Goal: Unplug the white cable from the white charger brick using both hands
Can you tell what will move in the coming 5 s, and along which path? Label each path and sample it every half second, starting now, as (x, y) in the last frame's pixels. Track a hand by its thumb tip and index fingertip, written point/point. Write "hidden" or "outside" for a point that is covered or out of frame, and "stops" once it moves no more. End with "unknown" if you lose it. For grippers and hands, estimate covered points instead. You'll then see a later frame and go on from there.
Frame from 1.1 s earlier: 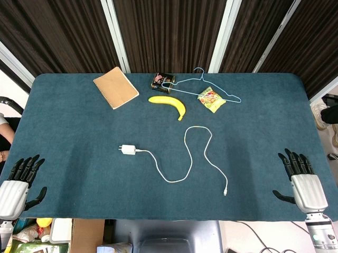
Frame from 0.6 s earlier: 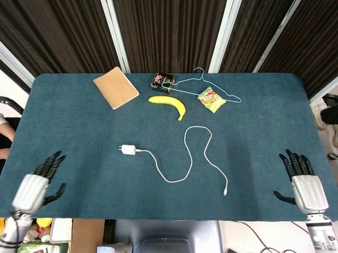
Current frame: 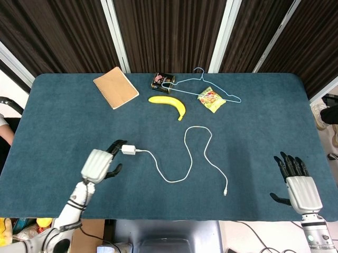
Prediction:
white charger brick: (128, 150) (128, 150) (128, 150) (128, 151) (132, 155) (137, 162) (134, 163) (135, 163) stops
left robot hand: (121, 164)/(127, 141) (130, 158)/(137, 138) (129, 157)/(134, 140) (127, 156)/(132, 142) (130, 160)/(134, 148) (135, 168)/(138, 155) (133, 168)/(135, 156) (133, 169)/(136, 156) (135, 169)/(138, 157) stops
right robot hand: (270, 193)/(274, 157) (272, 194)/(277, 157) (273, 195)/(278, 157) (273, 195)/(277, 157) (262, 192)/(265, 155) (237, 185)/(238, 152) (188, 171)/(190, 155) (159, 166)/(160, 155) (148, 168)/(149, 160) (146, 168)/(147, 162) (146, 168)/(147, 163)

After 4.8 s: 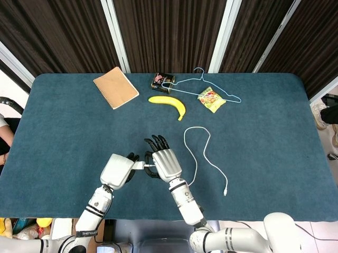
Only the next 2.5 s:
white charger brick: (136, 165) (137, 165) (137, 164) (137, 159) (138, 154) (140, 150)
white cable: (191, 162) (191, 162) (192, 163) (199, 161) (204, 160) (206, 160)
left robot hand: (135, 170)/(138, 158) (135, 170)/(139, 157) (135, 169)/(138, 156) (134, 164)/(138, 151) (136, 159)/(140, 146) (137, 159)/(144, 142)
right robot hand: (146, 168)/(147, 163) (146, 167)/(148, 163) (150, 165)/(153, 162) (178, 155)/(181, 151) (198, 151)/(200, 147) (206, 153)/(205, 137)

